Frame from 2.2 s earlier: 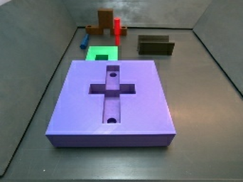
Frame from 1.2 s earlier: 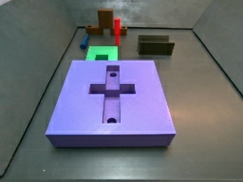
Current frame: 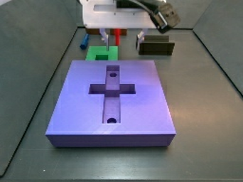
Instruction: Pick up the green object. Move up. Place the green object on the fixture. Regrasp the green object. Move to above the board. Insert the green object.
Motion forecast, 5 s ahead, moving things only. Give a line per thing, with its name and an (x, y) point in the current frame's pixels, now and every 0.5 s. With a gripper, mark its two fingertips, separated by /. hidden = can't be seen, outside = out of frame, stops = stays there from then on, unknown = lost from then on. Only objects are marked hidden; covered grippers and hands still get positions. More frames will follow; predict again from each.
green U-shaped block: (102, 55) (102, 55) (102, 55) (102, 55) (101, 55) (101, 55) (100, 54) (98, 53) (100, 49) (101, 38) (121, 25)
gripper: (136, 48)/(109, 49) (134, 54)/(107, 54) (128, 58)/(102, 58) (127, 62)/(101, 62) (125, 65)/(100, 64) (118, 66)/(106, 66) (117, 64)/(105, 63) (114, 63)/(102, 62) (116, 55)/(104, 55) (116, 48)/(104, 48) (139, 32)/(126, 33)

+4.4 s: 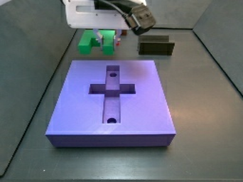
green U-shaped block: (97, 41) (117, 27) (135, 16) (150, 11) (161, 8) (162, 14) (163, 20) (162, 25) (160, 32) (157, 38) (156, 39)
gripper: (115, 49)/(102, 49) (135, 36)/(121, 37) (158, 17)/(142, 18) (176, 6)/(159, 8) (186, 3)/(170, 5) (183, 12)/(169, 13) (182, 18)/(169, 18) (183, 22)/(171, 22) (179, 28)/(167, 28) (175, 35)/(163, 36) (173, 37)/(162, 37)

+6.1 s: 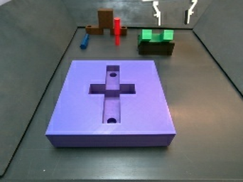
gripper: (186, 23)/(160, 26) (187, 24)/(160, 26) (189, 22)/(162, 23) (194, 19)/(166, 20) (195, 18)/(167, 19) (189, 21)/(162, 21) (186, 26)/(161, 27) (182, 32)/(158, 33) (179, 38)/(155, 36) (178, 38)/(155, 36) (172, 38)/(162, 37)

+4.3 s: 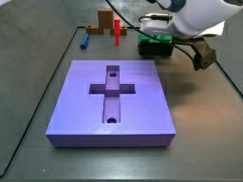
green U-shaped block: (156, 39) (156, 39) (157, 38) (155, 37) (159, 27) hidden hidden hidden hidden hidden hidden
gripper: (178, 38)/(155, 36) (172, 38)/(162, 37) (173, 37)/(162, 36) (171, 35)/(161, 34) (176, 28)/(165, 27) outside outside outside outside outside outside

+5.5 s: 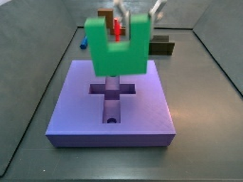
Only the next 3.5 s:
green U-shaped block: (119, 47) (114, 66) (110, 69) (117, 67) (113, 68) (109, 71) (108, 73) (109, 76)
gripper: (149, 35)/(128, 36) (141, 56)/(122, 59) (138, 59)/(119, 61) (144, 58)/(125, 60) (141, 59)/(122, 60) (136, 62)/(117, 64) (134, 64)/(116, 65) (134, 68)/(117, 69)

